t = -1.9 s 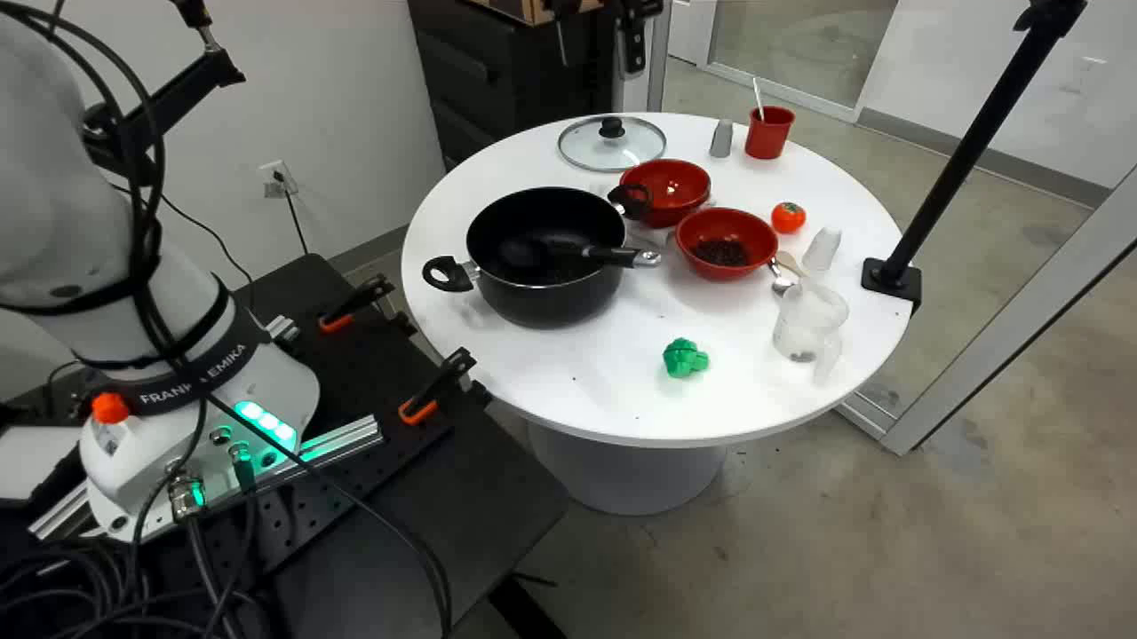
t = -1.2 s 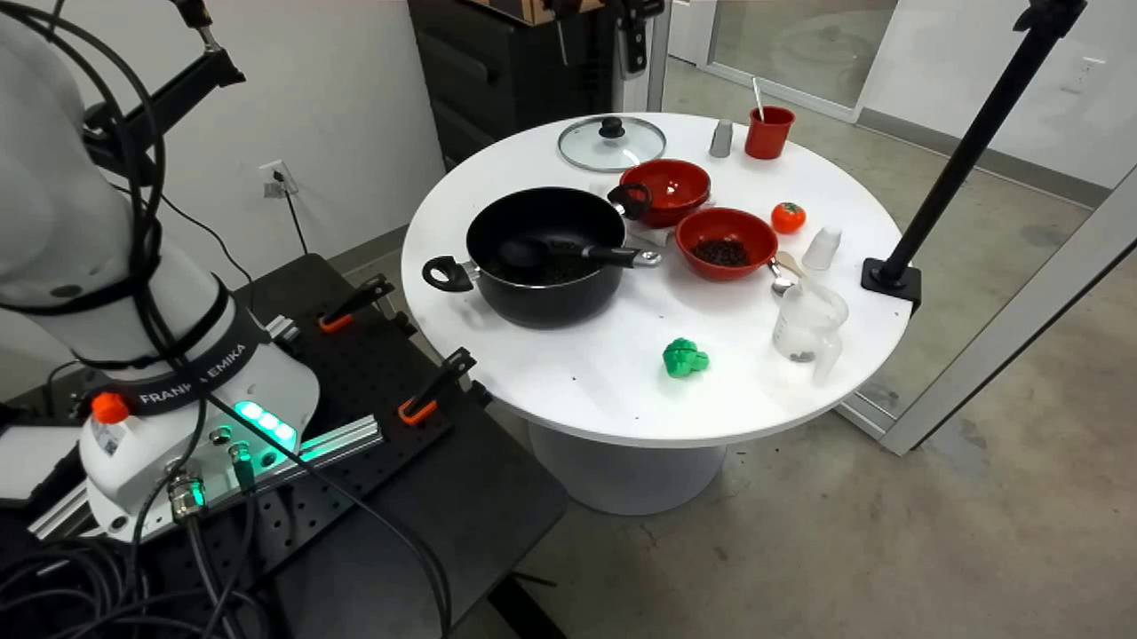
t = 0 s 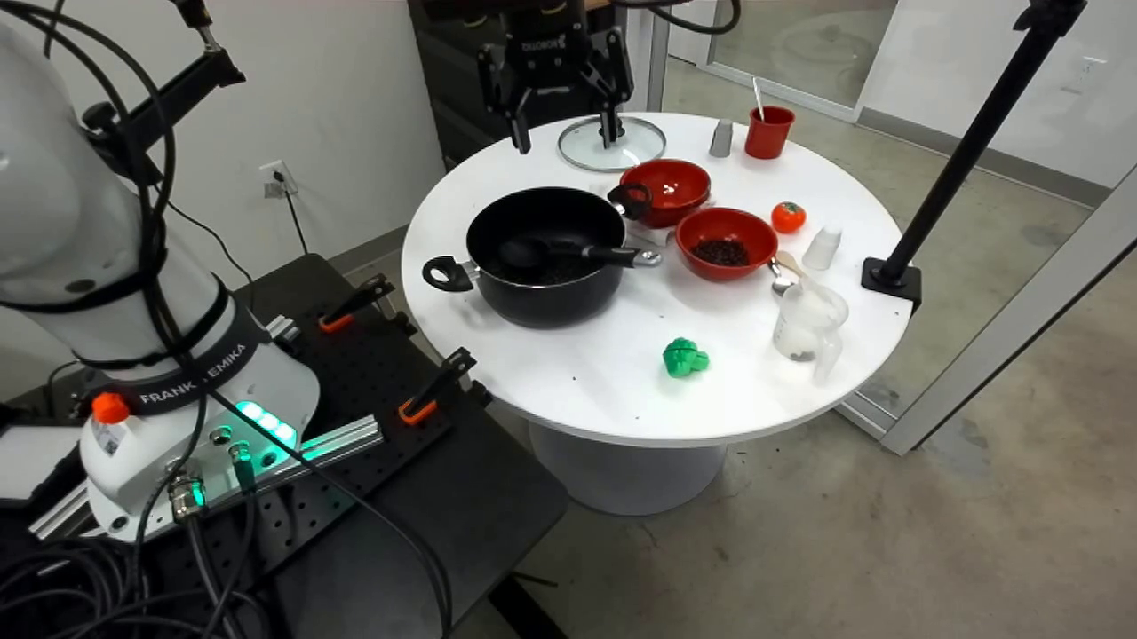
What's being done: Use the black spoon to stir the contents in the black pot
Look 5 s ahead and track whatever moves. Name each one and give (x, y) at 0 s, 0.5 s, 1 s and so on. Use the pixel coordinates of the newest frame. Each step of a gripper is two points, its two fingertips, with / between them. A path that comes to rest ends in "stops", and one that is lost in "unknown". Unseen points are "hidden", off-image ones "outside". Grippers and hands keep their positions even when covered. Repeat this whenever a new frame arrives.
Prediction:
gripper: (610, 147)/(533, 153) (612, 148)/(533, 161) (634, 130)/(559, 165) (626, 154)/(564, 193) (622, 197)/(566, 231) (635, 206)/(583, 238) (632, 212)/(580, 243) (641, 211)/(598, 241) (655, 235)/(616, 262) (648, 262)/(622, 280) (642, 267)/(630, 276)

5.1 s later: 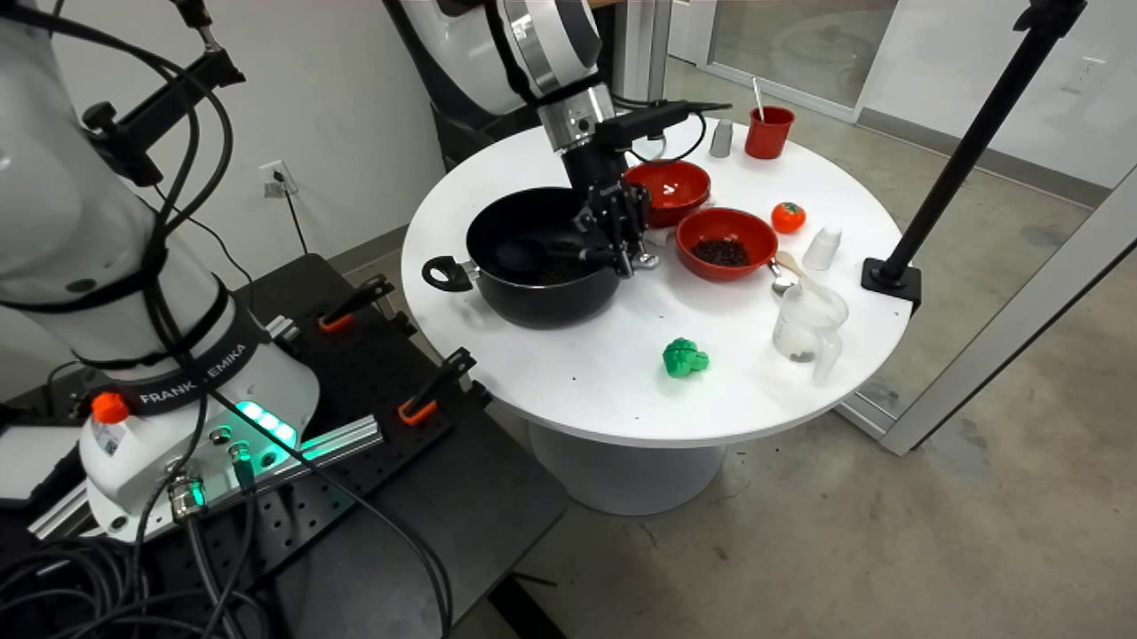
black spoon: (577, 256) (584, 241) (591, 227) (584, 217) (601, 210) (610, 213) (595, 210) (580, 208) (572, 217) (593, 229) (613, 221)
gripper: (642, 267)/(630, 276) (649, 255)/(634, 263) (660, 210)/(644, 218) (638, 185)/(623, 191) (654, 175)/(638, 181) (666, 175)/(650, 187) (656, 170)/(641, 184) (630, 167)/(617, 181) (616, 181)/(602, 193) (647, 198)/(630, 210) (667, 187)/(649, 200)

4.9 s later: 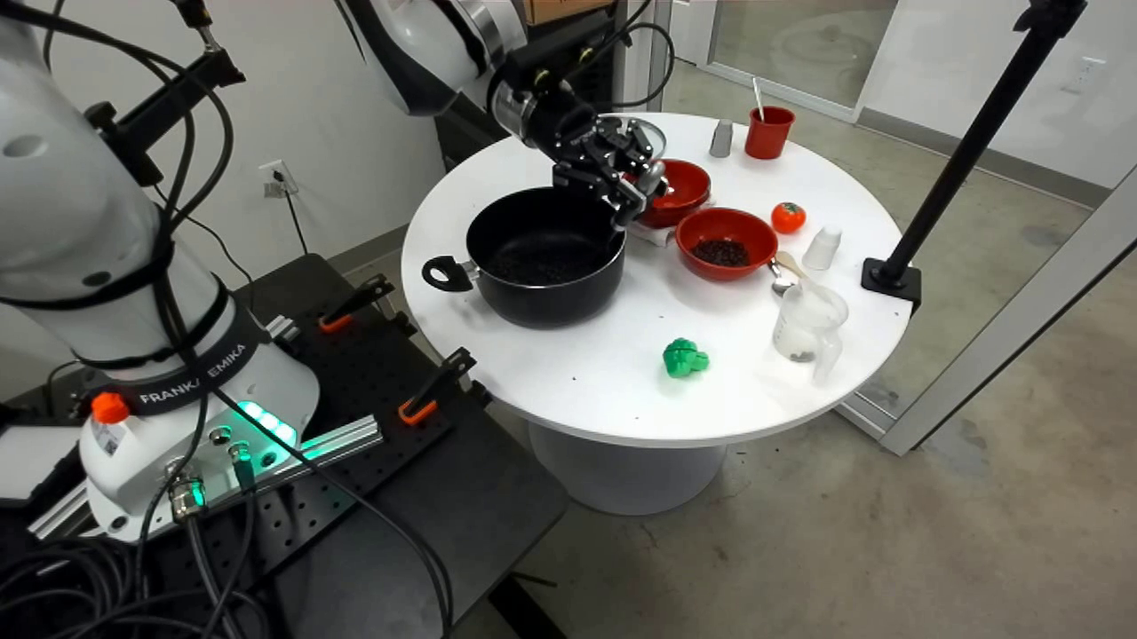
black spoon: (615, 224) (605, 207) (593, 216) (581, 228) (581, 234) (610, 226) (590, 212) (561, 211) (566, 226) (601, 228) (600, 215)
gripper: (667, 189)/(649, 202) (653, 169)/(638, 183) (628, 165)/(614, 180) (607, 192)/(592, 206) (636, 209)/(619, 223) (663, 193)/(645, 208) (635, 175)/(619, 191) (605, 176)/(591, 192) (618, 195)/(601, 209) (658, 198)/(639, 213) (653, 177)/(635, 192)

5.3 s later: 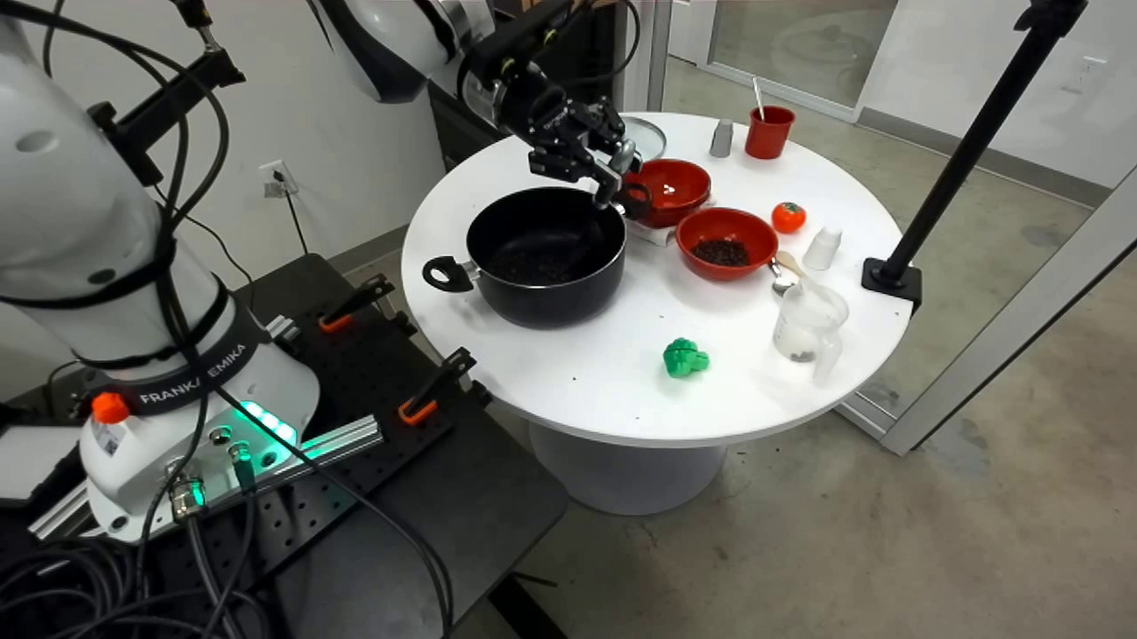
black spoon: (595, 206) (580, 196) (595, 167) (616, 147) (611, 165) (577, 215) (564, 232) (568, 241) (574, 250) stops
gripper: (641, 166)/(625, 182) (620, 163)/(604, 178) (642, 129)/(622, 142) (672, 111)/(651, 121) (671, 132)/(650, 139) (632, 188)/(613, 193) (623, 210)/(605, 215) (637, 232)/(621, 235) (641, 251)/(625, 254) (637, 259)/(621, 262) (642, 266)/(620, 269)

